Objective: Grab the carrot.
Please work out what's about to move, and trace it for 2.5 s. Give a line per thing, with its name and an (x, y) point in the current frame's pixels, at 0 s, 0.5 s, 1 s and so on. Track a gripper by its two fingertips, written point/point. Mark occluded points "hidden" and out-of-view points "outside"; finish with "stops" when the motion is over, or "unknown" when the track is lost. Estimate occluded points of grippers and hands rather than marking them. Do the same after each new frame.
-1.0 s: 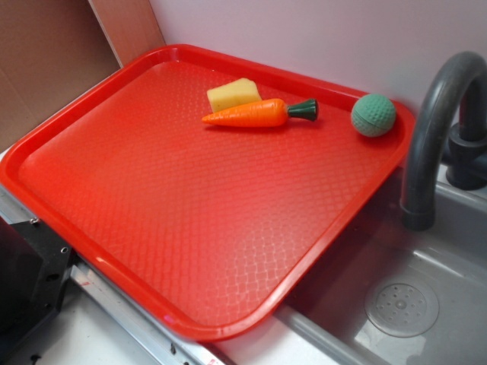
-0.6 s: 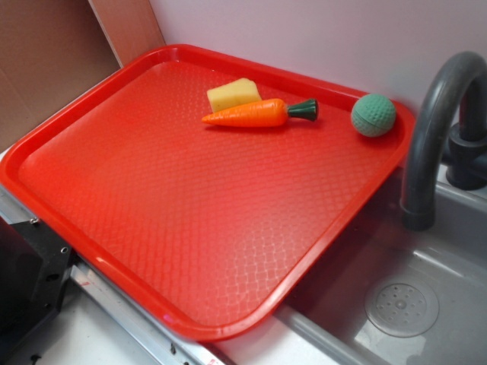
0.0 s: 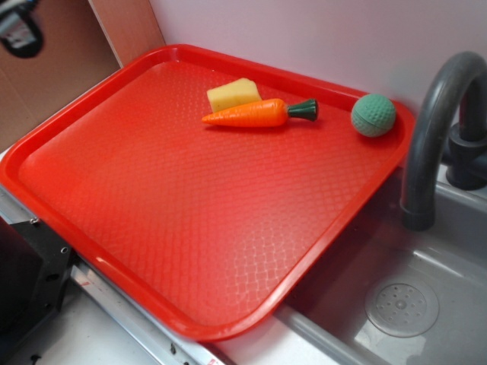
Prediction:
yellow sponge piece: (234, 96) (234, 96) (234, 96) (234, 96) (227, 96) (223, 96)
robot's right gripper: (40, 14)/(49, 43) (159, 26)/(154, 59) (257, 52)/(239, 85) (282, 96)/(262, 129) (268, 103)/(257, 134) (271, 114)/(263, 138)

